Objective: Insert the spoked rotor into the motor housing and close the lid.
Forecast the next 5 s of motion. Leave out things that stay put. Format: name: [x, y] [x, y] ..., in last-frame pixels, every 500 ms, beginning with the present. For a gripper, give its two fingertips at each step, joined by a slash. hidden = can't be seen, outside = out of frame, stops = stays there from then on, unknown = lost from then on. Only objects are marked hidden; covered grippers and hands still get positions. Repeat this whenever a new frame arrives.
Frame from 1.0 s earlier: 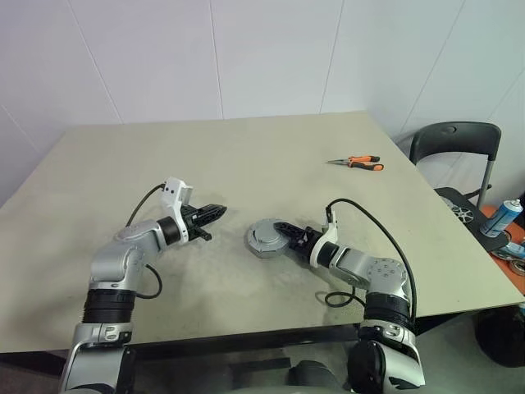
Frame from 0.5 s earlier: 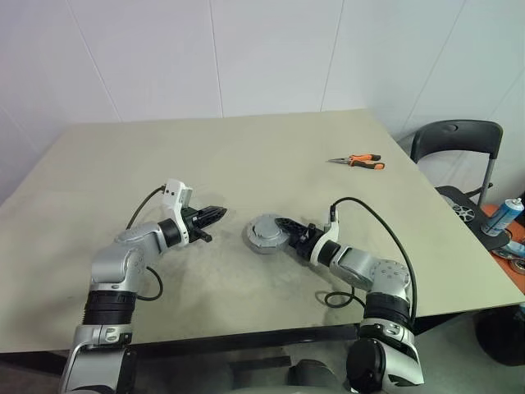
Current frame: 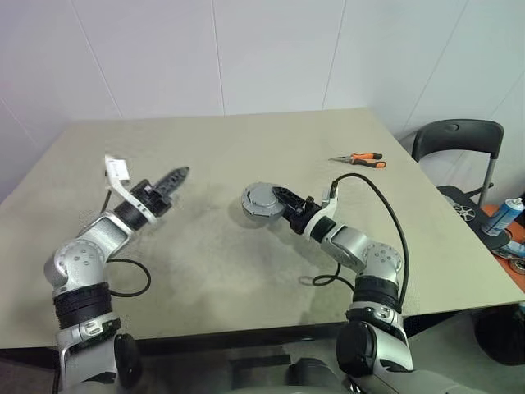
round gray motor housing: [263, 201] [257, 191] [251, 181] [248, 181] [247, 182] [246, 183] [246, 184] [247, 184] [245, 185] [224, 188] [188, 198]
left gripper: [189, 167]/[186, 172] [209, 173]/[207, 179] [229, 179]/[228, 185] [240, 169]/[239, 184] [250, 171]/[246, 186] [246, 172]/[243, 188] [245, 172]/[243, 188] [245, 173]/[243, 189] [243, 174]/[241, 189] [224, 177]/[222, 192] [188, 187]/[187, 201]
right gripper: [272, 189]/[273, 204] [266, 178]/[268, 193] [260, 167]/[262, 183] [255, 167]/[258, 183] [256, 167]/[258, 183] [254, 168]/[257, 184] stops

